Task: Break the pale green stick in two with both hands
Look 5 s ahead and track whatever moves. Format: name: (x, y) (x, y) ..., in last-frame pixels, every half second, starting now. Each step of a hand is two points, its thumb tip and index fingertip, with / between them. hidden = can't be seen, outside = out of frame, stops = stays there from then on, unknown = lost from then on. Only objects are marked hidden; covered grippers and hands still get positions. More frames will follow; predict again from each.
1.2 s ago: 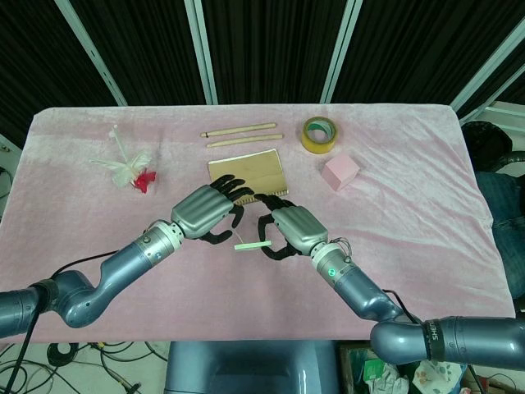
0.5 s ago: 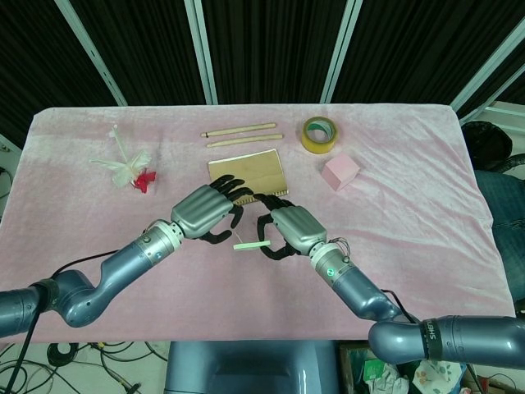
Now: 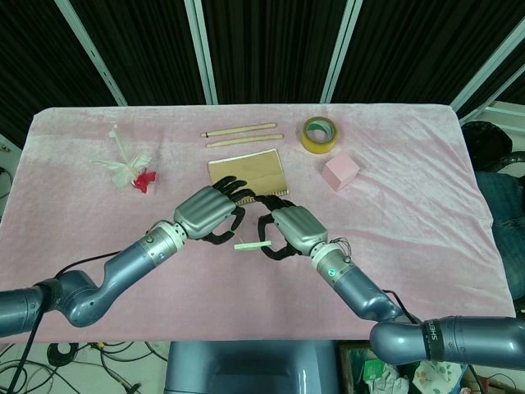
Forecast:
long pale green stick piece: (253, 245) (254, 245) (263, 246) (275, 248) (281, 250) (282, 254) (282, 263) stops
short pale green stick piece: (239, 237) (239, 238) (229, 234) (212, 236) (208, 250) (217, 258) stops
left robot hand: (233, 233)/(234, 229) (233, 234)/(234, 230) (223, 231)/(223, 227) (205, 234)/(205, 230) (201, 248)/(202, 244) (212, 256)/(213, 252) (210, 259)/(214, 250) (204, 263)/(224, 230) (197, 237)/(218, 195) (121, 228)/(136, 175) (56, 301)/(54, 248)
right robot hand: (263, 248)/(262, 240) (264, 249)/(263, 242) (274, 250)/(273, 242) (286, 251)/(285, 244) (291, 254)/(291, 247) (291, 258)/(291, 251) (291, 268)/(289, 257) (299, 270)/(292, 239) (332, 245)/(327, 195) (398, 238)/(398, 181) (427, 294)/(438, 236)

